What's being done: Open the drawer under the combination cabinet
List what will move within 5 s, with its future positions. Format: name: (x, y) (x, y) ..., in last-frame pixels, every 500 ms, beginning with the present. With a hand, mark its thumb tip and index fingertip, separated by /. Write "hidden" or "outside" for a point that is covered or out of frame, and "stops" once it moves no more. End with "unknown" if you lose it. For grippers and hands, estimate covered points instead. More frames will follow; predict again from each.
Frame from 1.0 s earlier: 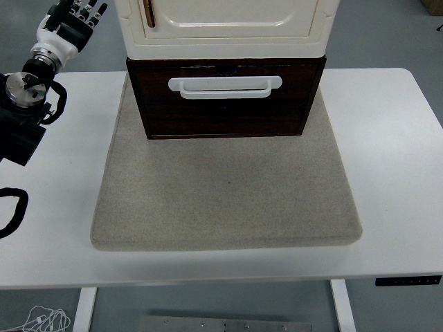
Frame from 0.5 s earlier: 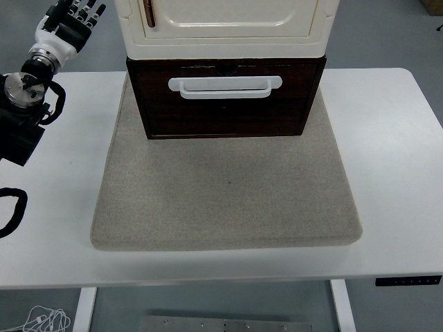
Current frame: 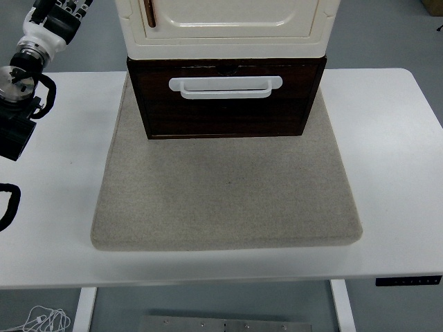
black and white robot hand: (48, 0)/(65, 0) outside outside outside outside (208, 102)/(259, 34) (194, 128)/(233, 72) (202, 120)/(233, 71) (210, 125)/(238, 78) (216, 128)/(242, 82) (220, 130)/(246, 84)

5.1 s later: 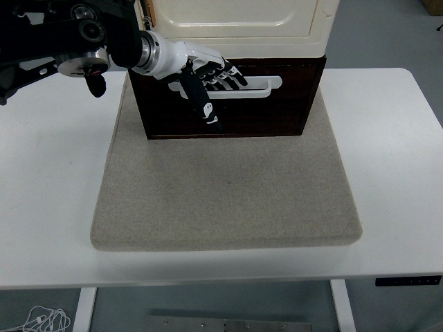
dark wooden drawer with white handle: (226, 84) (226, 84) (226, 90) (226, 93) (228, 95) (228, 98) stops
black and white robot hand: (221, 130)/(246, 84) (220, 132)/(248, 87) (217, 140)/(251, 97) (209, 142)/(247, 100) (208, 149)/(248, 107) (206, 154)/(251, 114) (207, 154)/(255, 115) (213, 151)/(265, 109) (283, 44)/(310, 4) outside outside

